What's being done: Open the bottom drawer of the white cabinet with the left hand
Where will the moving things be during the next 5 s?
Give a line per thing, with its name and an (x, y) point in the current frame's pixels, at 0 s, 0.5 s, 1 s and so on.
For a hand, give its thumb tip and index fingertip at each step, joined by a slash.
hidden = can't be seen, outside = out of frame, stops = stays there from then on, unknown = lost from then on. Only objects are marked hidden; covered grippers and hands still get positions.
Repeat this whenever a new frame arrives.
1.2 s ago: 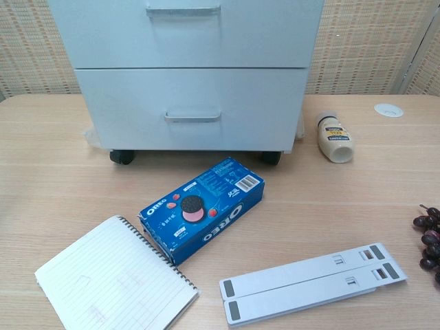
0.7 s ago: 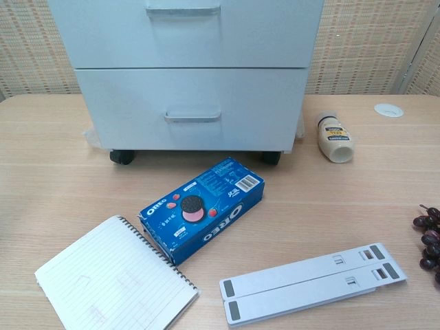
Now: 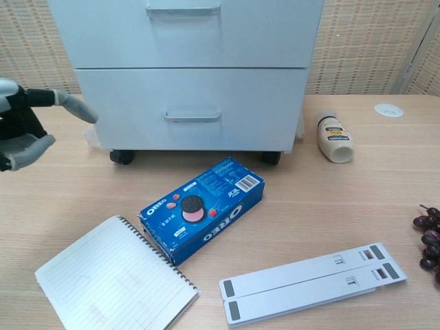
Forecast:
white drawer with handle: (192, 109) (192, 109) (192, 109) (192, 110) (192, 112) (192, 117) (191, 122) (190, 129) (189, 135) (187, 141) (186, 146)
left robot hand: (53, 138)/(95, 120) (124, 139)/(157, 118) (154, 132)/(181, 114) (162, 131)/(186, 115) (162, 132)/(185, 120) (153, 141)/(179, 129) (145, 152)/(174, 139) (139, 164)/(170, 150) (133, 175)/(167, 160) (126, 188)/(164, 171) (109, 184)/(144, 174)

